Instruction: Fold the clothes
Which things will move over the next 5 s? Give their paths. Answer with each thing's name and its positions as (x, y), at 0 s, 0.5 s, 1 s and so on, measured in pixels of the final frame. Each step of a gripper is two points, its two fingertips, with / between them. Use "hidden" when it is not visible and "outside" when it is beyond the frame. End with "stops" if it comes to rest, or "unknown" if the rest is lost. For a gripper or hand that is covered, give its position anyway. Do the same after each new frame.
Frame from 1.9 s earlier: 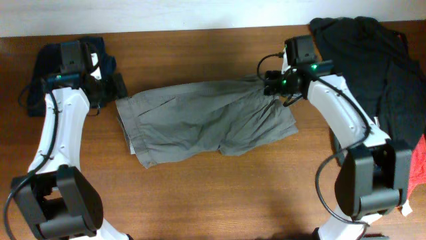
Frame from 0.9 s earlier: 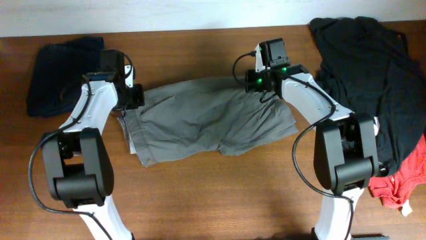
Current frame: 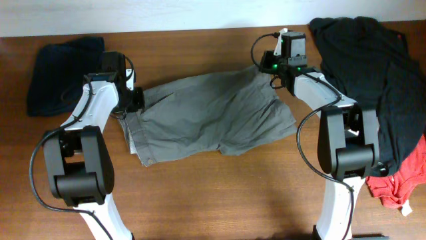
gray shorts: (208, 116) (208, 116) (208, 116) (208, 116) (208, 116) (208, 116) (209, 115) (212, 114) (184, 117) (175, 112) (175, 102)
robot's left gripper: (133, 106)/(135, 106) (127, 108)/(129, 107) (122, 119)/(122, 119) (119, 126)/(130, 122) (120, 128)/(137, 121) (122, 135)/(139, 128) (136, 132)/(142, 130) (139, 131)/(139, 130) (109, 130)/(110, 130) (100, 118)/(101, 117) (104, 95)/(105, 95)
robot's right gripper: (265, 57)/(265, 57) (268, 72)/(269, 72) (272, 93)/(273, 93) (270, 101)/(270, 101) (266, 105)/(274, 106) (266, 105)/(274, 106) (266, 105)/(274, 106) (269, 98)/(278, 99) (268, 85)/(271, 85) (246, 95)/(247, 95) (240, 106)/(240, 106)

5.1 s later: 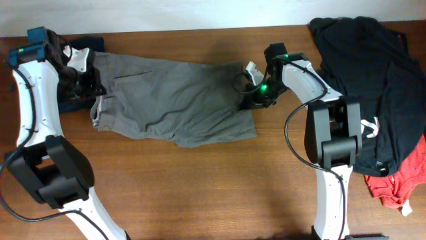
gray shorts: (175, 100) (185, 101) (202, 101) (207, 103) (208, 104) (208, 105) (208, 105) (208, 105) (209, 106) (219, 110) (222, 111)
robot's left gripper: (105, 92)/(106, 92) (138, 80)/(139, 80) (188, 75)/(189, 75) (207, 78)/(208, 78) (208, 82)/(231, 84) (176, 55)/(207, 54) (110, 49)/(143, 44) (105, 49)/(140, 48) (104, 50)/(139, 48) (105, 54)/(140, 52) (106, 53)/(140, 51)
robot's right gripper: (241, 107)/(241, 107) (241, 110)/(241, 110) (241, 110)/(241, 110) (241, 110)/(241, 110) (241, 110)/(241, 110) (242, 107)/(242, 107) (238, 75)/(254, 79) (212, 89)/(234, 90) (229, 96)/(230, 96) (254, 118)/(256, 119) (252, 110)/(267, 112)

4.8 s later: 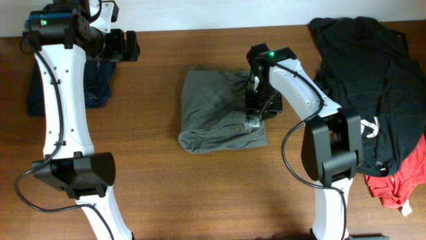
gray shorts: (222, 111) (222, 111) (223, 111) (223, 112) (224, 112) (224, 112) (224, 112) (221, 112) (218, 111) (213, 112) (204, 113)
robot's left gripper: (106, 54)/(140, 52) (105, 53)/(140, 51) (106, 53)/(140, 51) (106, 54)/(140, 52) (110, 57)/(143, 55) (168, 91)/(192, 93) (214, 100)/(219, 101) (194, 109)/(198, 109) (139, 99)/(142, 99) (143, 76)/(145, 76) (140, 59)/(143, 59)
robot's right gripper: (252, 117)/(263, 118) (242, 109)/(262, 113) (243, 126)/(243, 126) (249, 137)/(249, 137) (245, 94)/(260, 94) (281, 86)/(294, 89) (283, 85)/(296, 89) (284, 86)/(296, 90) (284, 87)/(296, 90) (283, 93)/(283, 93) (258, 115)/(258, 115)

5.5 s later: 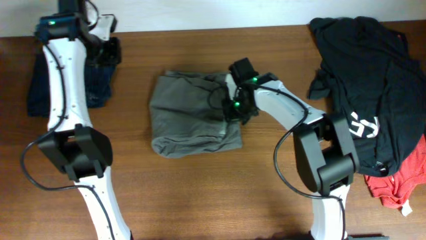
gray shorts: (195, 114) (183, 114) (176, 114) (176, 114) (176, 114) (176, 114) (177, 114) (178, 113) (182, 112) (185, 111) (186, 111)
robot's left gripper: (118, 60)/(121, 60) (115, 64)/(117, 63) (183, 72)/(205, 75) (207, 96)/(236, 105) (196, 107)/(223, 115) (188, 110)/(213, 117) (193, 110)/(212, 116) (195, 112)/(219, 118) (202, 110)/(226, 115) (203, 109)/(229, 113) (202, 106)/(229, 112)
robot's right gripper: (228, 117)/(228, 117) (204, 93)/(212, 90) (273, 64)/(296, 68) (310, 69)/(333, 79) (306, 78)/(329, 87) stops

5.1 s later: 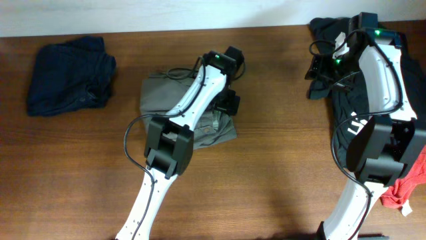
gray shorts: (186, 111) (179, 110) (172, 110) (164, 109) (156, 98) (171, 80) (159, 60) (106, 39) (67, 32) (59, 35) (73, 53)
robot's left gripper: (202, 106)/(229, 113) (193, 103)/(217, 115) (196, 109)/(202, 112) (190, 110)/(192, 111) (177, 93)/(179, 94) (164, 55)/(166, 56) (145, 31)/(148, 32) outside outside outside/(23, 0) (54, 58)/(61, 59)
robot's right gripper: (305, 77)/(328, 86) (305, 78)/(328, 86) (305, 78)/(328, 87) (305, 78)/(328, 87) (305, 78)/(328, 87) (305, 78)/(328, 87) (305, 78)/(328, 87) (305, 81)/(328, 90) (304, 82)/(327, 91) (290, 80)/(314, 87) (290, 80)/(314, 87)

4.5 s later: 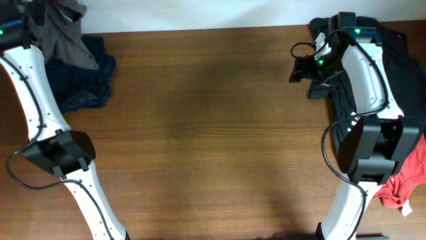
gray shorts: (59, 35) (73, 53) (82, 61) (82, 64) (82, 65) (82, 65) (82, 65) (82, 65) (83, 65) (82, 67) (79, 70)
folded navy garment: (70, 77) (70, 77) (70, 77) (70, 77) (70, 77) (70, 77) (70, 77) (70, 77) (70, 77) (71, 84) (70, 89)
robot's left gripper: outside/(23, 0) (54, 58)/(61, 59) (66, 58)/(92, 62) (94, 63)/(103, 66) (111, 65)/(121, 68) (42, 52)/(65, 45) (17, 84)/(31, 68) (31, 76)/(36, 69) (36, 72)/(36, 72) (38, 83)/(38, 83) (28, 93)/(32, 87)

